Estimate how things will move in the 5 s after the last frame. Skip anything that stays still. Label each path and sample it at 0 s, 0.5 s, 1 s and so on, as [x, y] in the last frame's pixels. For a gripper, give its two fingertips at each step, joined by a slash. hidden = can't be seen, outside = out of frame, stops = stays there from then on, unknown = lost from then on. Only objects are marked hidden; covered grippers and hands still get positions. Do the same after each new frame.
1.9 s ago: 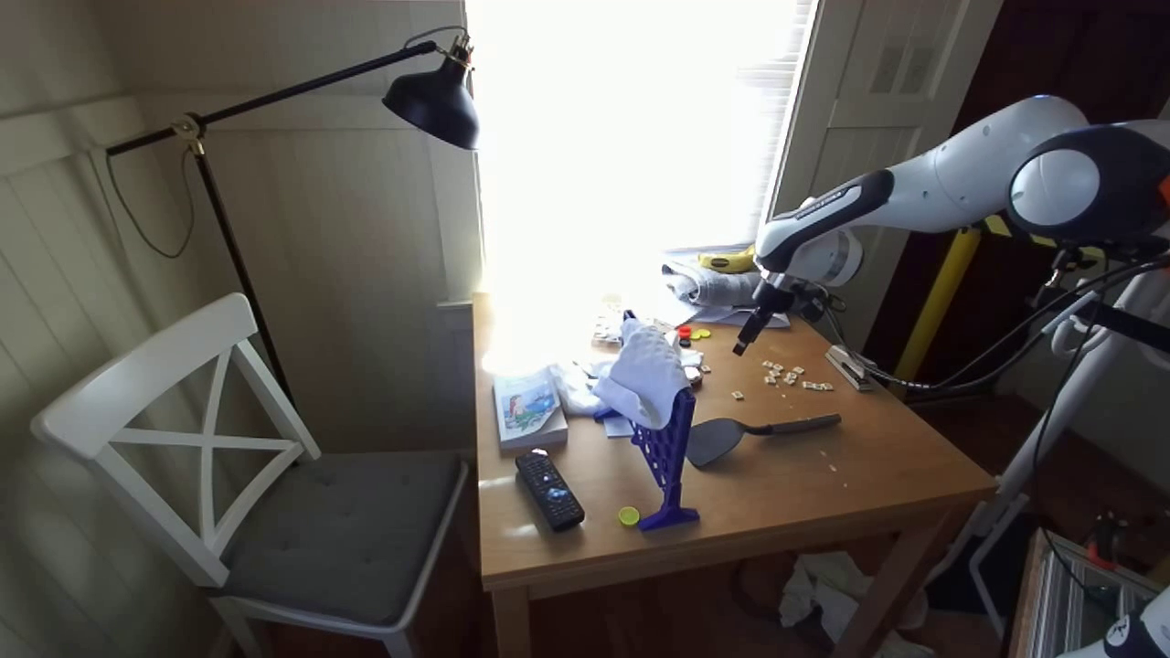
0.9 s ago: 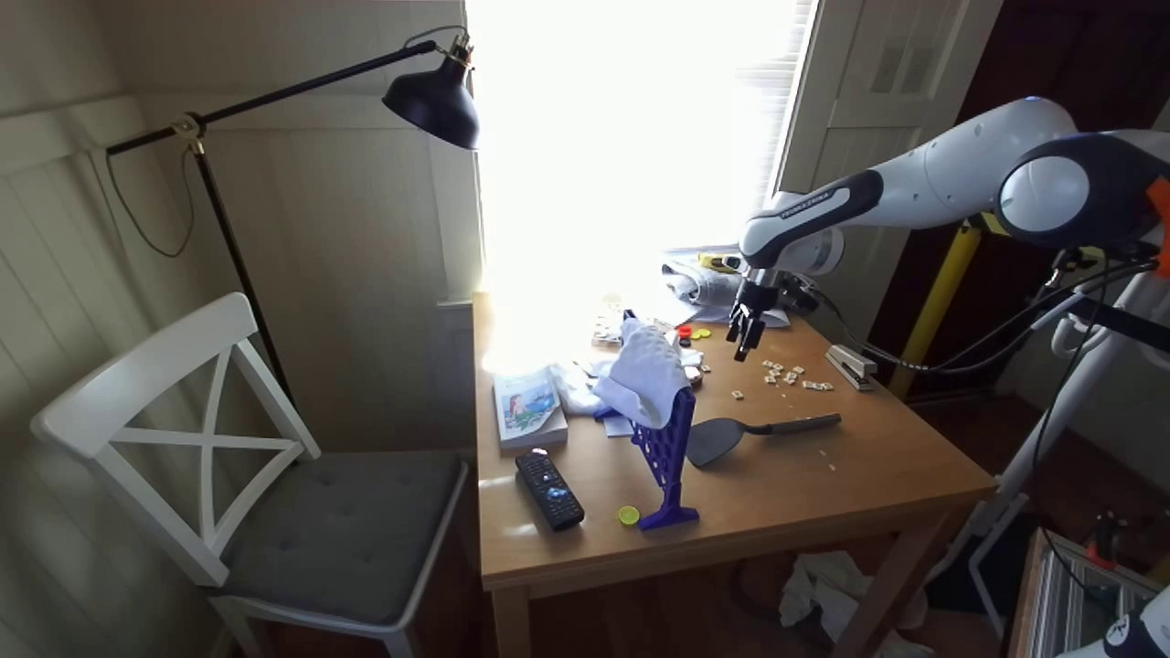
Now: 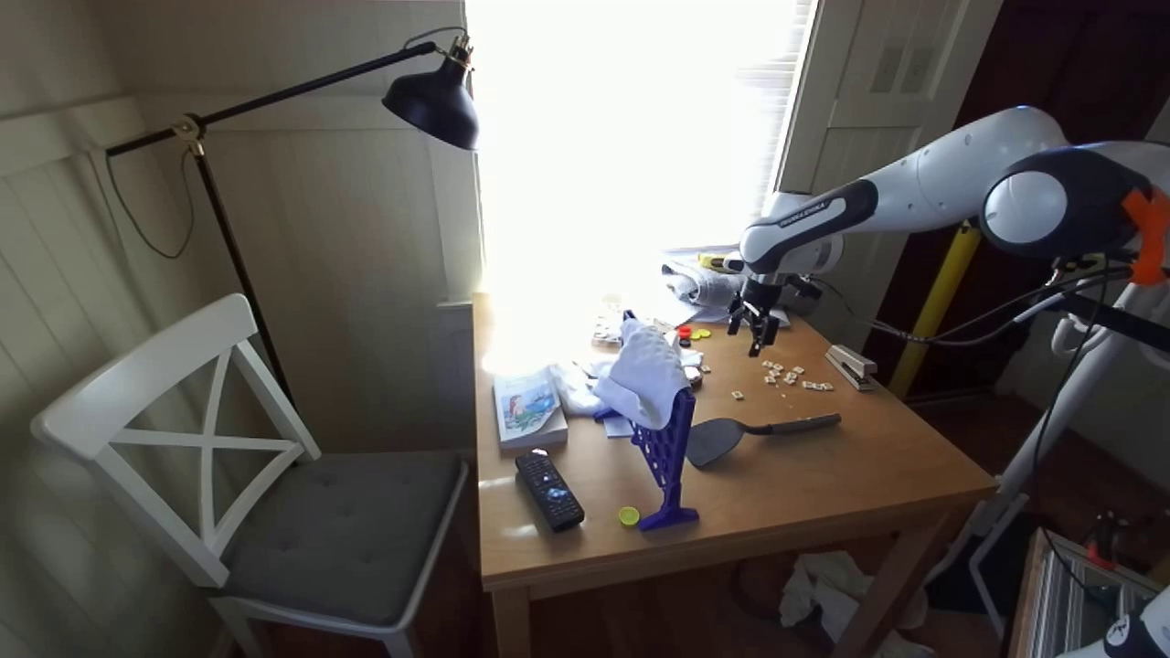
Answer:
gripper: [734, 336]/[754, 356] [719, 347]/[740, 367] [705, 355]/[723, 375] [699, 360]/[716, 379] [705, 360]/[721, 379] [705, 357]/[720, 375] [707, 360]/[721, 380] stops

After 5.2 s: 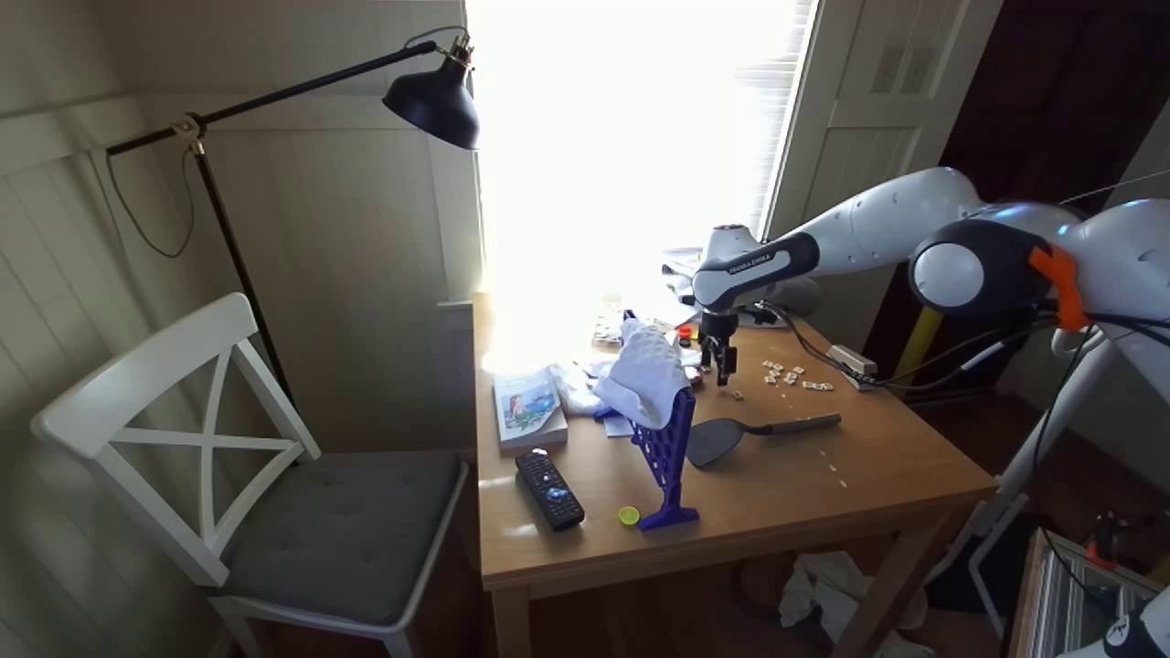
small cream letter tile: [706, 367] [706, 367] [706, 369] [707, 368] [714, 363] [742, 379] [753, 383] stops
gripper: [708, 366]/[723, 385] [704, 364]/[717, 380] [706, 368]/[711, 374] [708, 367]/[712, 372] [715, 366]/[720, 370] [741, 381]/[746, 386] [761, 385]/[766, 391] [759, 383]/[764, 389] [757, 384]/[763, 389] [757, 388]/[763, 394] [770, 381]/[775, 387]

